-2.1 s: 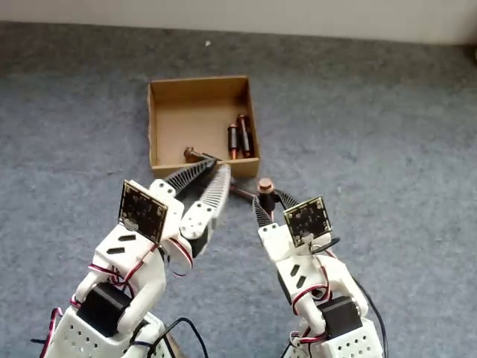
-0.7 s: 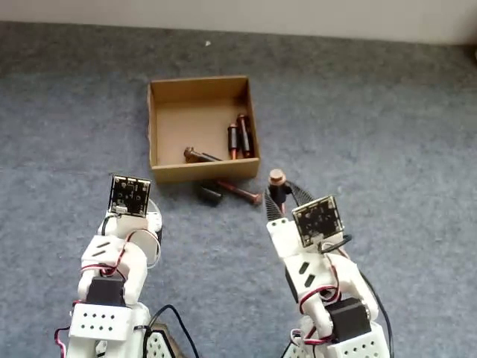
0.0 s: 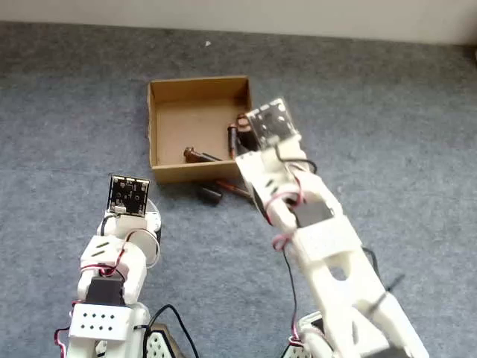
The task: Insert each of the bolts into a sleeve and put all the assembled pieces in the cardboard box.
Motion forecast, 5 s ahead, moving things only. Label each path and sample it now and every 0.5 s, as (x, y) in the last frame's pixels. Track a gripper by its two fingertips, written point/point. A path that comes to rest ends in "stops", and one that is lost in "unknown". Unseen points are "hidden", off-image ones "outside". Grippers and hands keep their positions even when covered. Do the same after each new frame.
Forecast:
copper bolt: (247, 136) (218, 125) (215, 131) (216, 133) hidden (216, 133) stops
black sleeve: (247, 139) (217, 123) hidden hidden hidden (217, 133) stops
black sleeve: (209, 195) (209, 195) (209, 195) (209, 195) (209, 195) hidden hidden hidden hidden hidden (291, 199)
left gripper: (139, 207)/(145, 208) (139, 207)/(145, 208) (139, 207)/(145, 208) (136, 207)/(142, 208) (125, 207)/(130, 207) stops
right gripper: (238, 139)/(256, 132) (209, 126)/(225, 120) (205, 129)/(223, 122) (212, 142)/(231, 133) (209, 172)/(227, 162) (203, 200)/(219, 185) (203, 203)/(219, 188) (208, 202)/(219, 190) (223, 207)/(236, 197) (259, 208)/(274, 201) (283, 201)/(299, 198)

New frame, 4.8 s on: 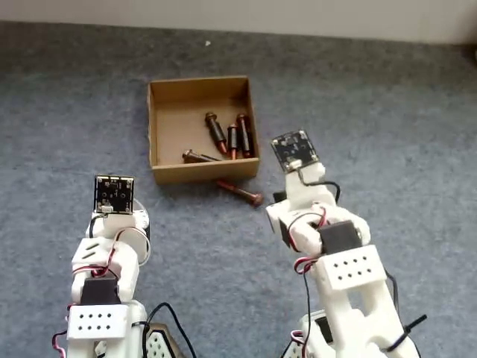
black sleeve: (282, 201) (305, 196) (306, 196) (307, 195) (312, 194) (319, 194) (326, 193) stops
left gripper: (125, 207)/(130, 207) (125, 207)/(130, 207) (130, 197)/(136, 198) (135, 187)/(141, 189) (159, 183)/(164, 189) (196, 184)/(199, 196) (233, 184)/(233, 203) (240, 185)/(238, 204) (246, 186)/(243, 205) (245, 190)/(242, 199) (225, 193)/(227, 201)
right gripper: (274, 204)/(290, 199) (297, 198)/(313, 196) (297, 195)/(314, 193) (297, 193)/(316, 191) (301, 192)/(320, 189) (309, 191)/(328, 189) (316, 189)/(335, 189) stops

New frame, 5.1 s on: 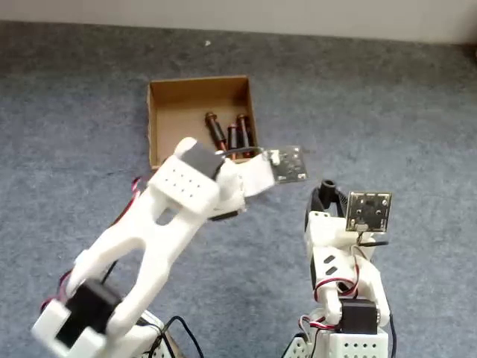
copper bolt: hidden hidden (203, 163) (210, 168) (210, 171) (214, 174) (228, 187) (251, 197) (272, 192) (285, 189) (284, 185)
black sleeve: (327, 193) (304, 195) (258, 208) (230, 213) (225, 214) (228, 208) (234, 206) (250, 200) (270, 194) (283, 191) (283, 187)
left gripper: (221, 193)/(224, 201) (206, 183)/(213, 187) (198, 155)/(212, 157) (202, 159)/(220, 162) (202, 161)/(221, 164) (206, 164)/(225, 167) (215, 172)/(236, 178) (222, 178)/(246, 190) (199, 173)/(216, 182) (152, 166)/(157, 168) (148, 184)/(153, 185)
right gripper: (316, 189)/(336, 189) (294, 192)/(313, 189) (247, 208)/(265, 199) (218, 219)/(232, 200) (212, 220)/(226, 200) (217, 214)/(231, 195) (224, 211)/(240, 192) (240, 202)/(259, 186) (259, 191)/(280, 182) (273, 186)/(293, 180) (272, 181)/(293, 175)

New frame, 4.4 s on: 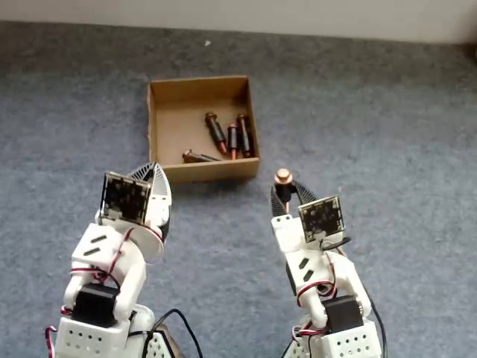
copper bolt: (216, 133) (216, 133) (216, 133) (216, 133) (216, 133) (216, 133) (214, 134) (192, 143) stops
black sleeve: (217, 133) (217, 133) (217, 133) (217, 133) (217, 133) (217, 133) (214, 133) (194, 145) stops
copper bolt: (285, 190) (284, 186) (284, 182) (278, 176) (248, 122) (237, 125) (233, 142) (216, 145) stops
black sleeve: (283, 192) (283, 187) (282, 183) (277, 177) (248, 123) (236, 123) hidden (215, 144) stops
left gripper: (153, 163)/(158, 164) (149, 181)/(154, 182) (145, 199)/(150, 200) (142, 213)/(147, 214) stops
right gripper: (273, 186)/(293, 181) (272, 182)/(293, 176) (271, 178)/(293, 171) (265, 173)/(288, 166) (238, 123)/(258, 116) (227, 125)/(244, 119) (223, 132)/(247, 124) (230, 134)/(251, 126) (248, 159)/(261, 154) (264, 182)/(273, 179) (278, 205)/(287, 202)

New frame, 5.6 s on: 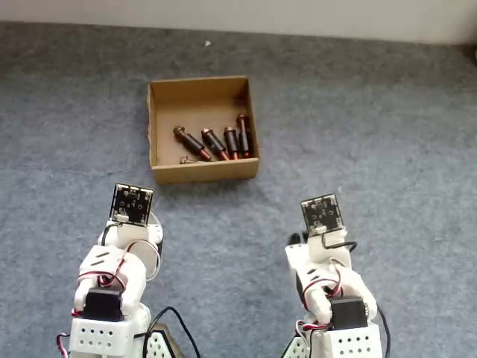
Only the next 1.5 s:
left gripper: (142, 214)/(147, 215) (141, 232)/(146, 232) (139, 249)/(145, 250) (139, 263)/(144, 264)
right gripper: (296, 233)/(304, 230) (296, 240)/(304, 238) (296, 248)/(305, 246) (297, 254)/(305, 252)

